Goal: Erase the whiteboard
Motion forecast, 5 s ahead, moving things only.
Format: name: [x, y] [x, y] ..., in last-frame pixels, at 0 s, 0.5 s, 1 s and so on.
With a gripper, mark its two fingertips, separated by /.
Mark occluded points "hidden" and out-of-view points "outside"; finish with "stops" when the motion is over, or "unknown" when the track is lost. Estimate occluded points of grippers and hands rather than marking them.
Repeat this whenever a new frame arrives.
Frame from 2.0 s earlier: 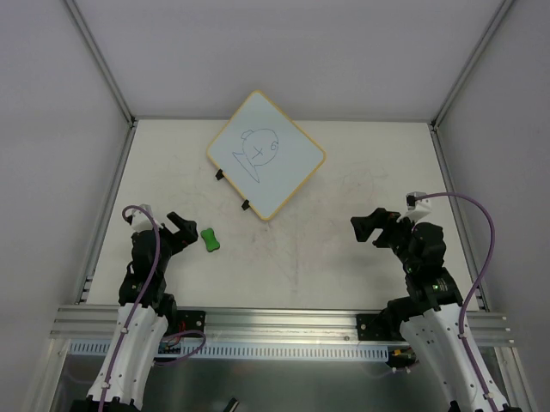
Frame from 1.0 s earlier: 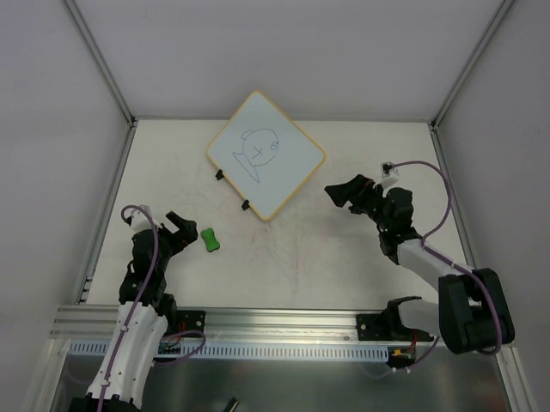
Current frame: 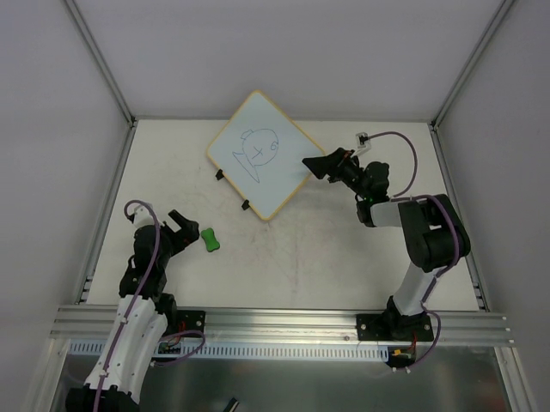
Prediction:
green eraser: [210, 239] [210, 239] [210, 239] [210, 239] [210, 239] [210, 239] [210, 239] [210, 239] [210, 239] [211, 234] [213, 173]
left gripper: [198, 223]/[172, 211] [198, 221]/[172, 203] [211, 225]/[192, 197] [216, 226]/[200, 194] [224, 231]/[211, 199] [225, 232]/[212, 207] [223, 231]/[191, 248] [222, 232]/[194, 245] [219, 233]/[199, 244] [218, 228]/[202, 237] [219, 169]/[207, 177]
right gripper: [302, 161]/[320, 179] [302, 161]/[319, 176] [303, 161]/[310, 168] stops

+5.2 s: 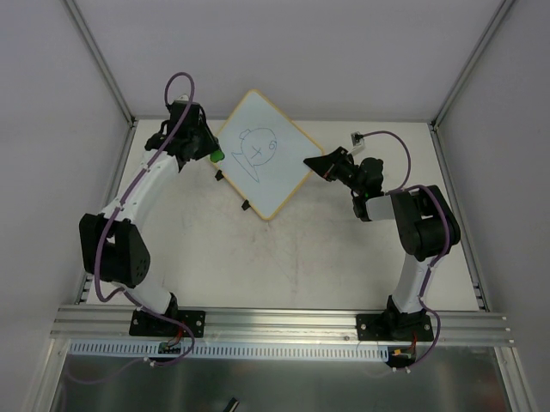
green eraser: [214, 149] [232, 131] [236, 131] [230, 136] [231, 135] [249, 130] [271, 125] [260, 129] [236, 138] [232, 144] [251, 145]
left gripper: [219, 146]/[209, 154] [234, 126]/[225, 135] [238, 126]/[230, 136] [231, 131]/[224, 140] [233, 131]/[225, 140] [251, 125]/[244, 135] [274, 121]/[268, 131] [262, 125]/[256, 134] [237, 133]/[230, 143] [234, 139]/[227, 148] [254, 140]/[247, 150]

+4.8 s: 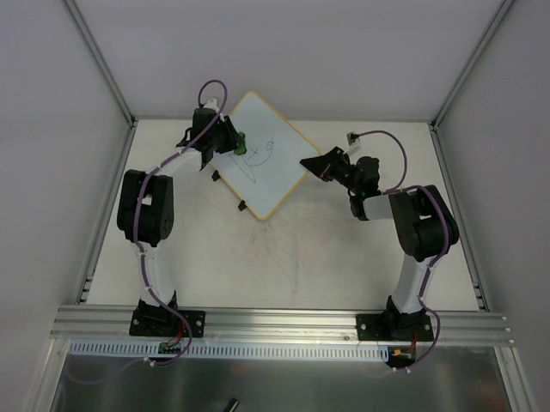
green eraser: [240, 143] [268, 146] [276, 148] [241, 152] [230, 154] [229, 154] [260, 139] [281, 139] [262, 138] [235, 154] [230, 167]
left gripper: [242, 139]/[235, 148] [271, 141]/[264, 152] [279, 143]/[272, 154] [243, 148]/[236, 157] [232, 149]/[224, 159] [232, 150]/[224, 159] [263, 135]/[256, 144] [284, 135]/[276, 145] [265, 134]/[258, 144] [237, 149]/[230, 159] [233, 163]/[224, 171]

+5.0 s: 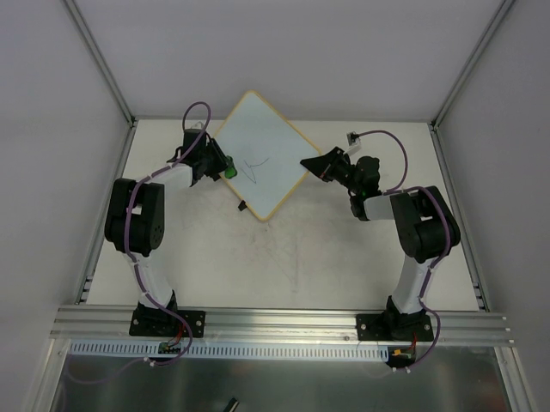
green eraser: [229, 167] [246, 162] [271, 163] [276, 164] [263, 165] [243, 175] [242, 177] [266, 175] [257, 171] [226, 188] [208, 216]
left gripper: [231, 163]/[223, 172] [249, 157]/[242, 167] [275, 160]/[267, 169] [279, 161]/[272, 170] [265, 161]/[258, 170] [245, 171]/[237, 179] [243, 173]/[236, 181] [269, 171]/[261, 180] [261, 166]/[252, 177] [230, 184]/[221, 196] [213, 212]/[201, 220]

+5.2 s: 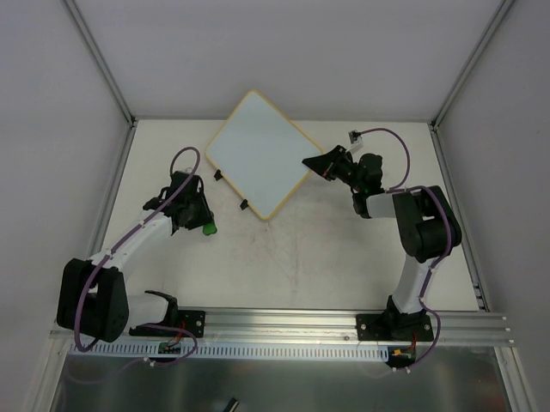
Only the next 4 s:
green eraser: [208, 223] [215, 231] stops
left gripper: [213, 218]/[200, 226] [223, 224]/[195, 235] [224, 226]/[194, 237] [224, 226]/[193, 237] [223, 225]/[196, 225] [219, 223]/[205, 192] [215, 228]/[199, 196] [213, 235]/[196, 205] [214, 235]/[197, 205]
right gripper: [302, 161]/[307, 166] [301, 161]/[307, 167] [300, 161]/[309, 169] [297, 160]/[312, 172] [297, 163]/[316, 177] [309, 177]/[328, 194] [331, 201]/[345, 222] [340, 228]/[351, 248] [340, 230]/[352, 251]

